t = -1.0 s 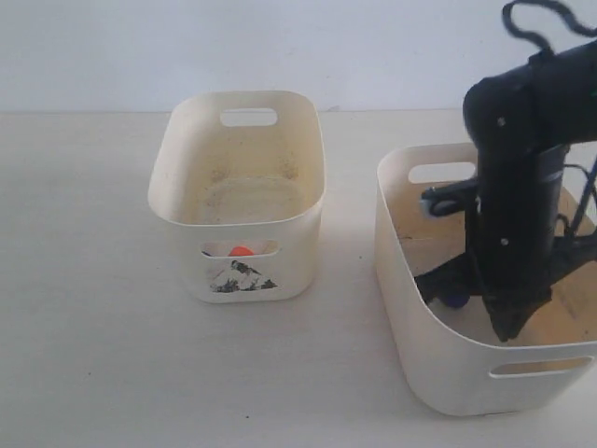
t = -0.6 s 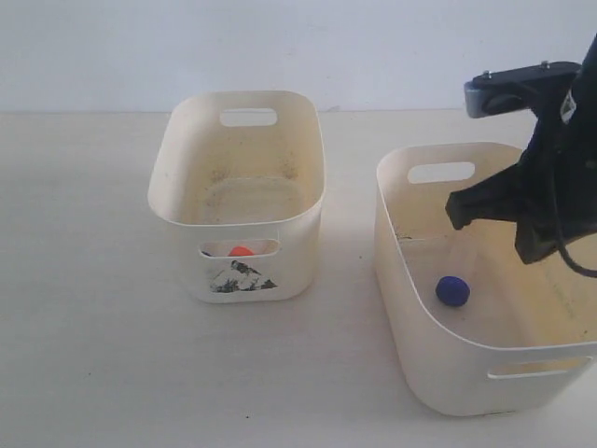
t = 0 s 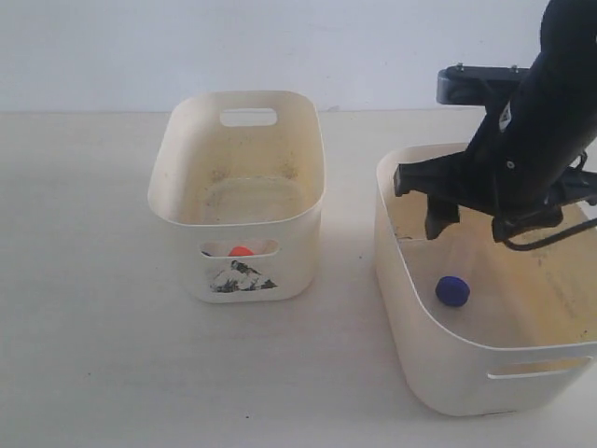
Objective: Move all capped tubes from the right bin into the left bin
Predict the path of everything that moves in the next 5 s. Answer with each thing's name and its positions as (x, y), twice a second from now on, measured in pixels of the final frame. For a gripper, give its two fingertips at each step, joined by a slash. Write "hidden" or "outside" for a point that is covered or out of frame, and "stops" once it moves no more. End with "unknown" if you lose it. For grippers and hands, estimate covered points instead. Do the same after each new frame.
clear tube with blue cap: (459, 268) (459, 268) (459, 268) (498, 250) (508, 192) (362, 52) (297, 132) (264, 182) stops
robot's right gripper: (420, 219)/(481, 222) (409, 235)/(475, 253) (421, 247)/(485, 262) (430, 285)/(465, 293) (486, 185)/(533, 190) (300, 34)/(340, 38) (257, 102)/(264, 102) (357, 116)/(359, 115) (372, 117)/(374, 116) (395, 44)/(397, 43) outside

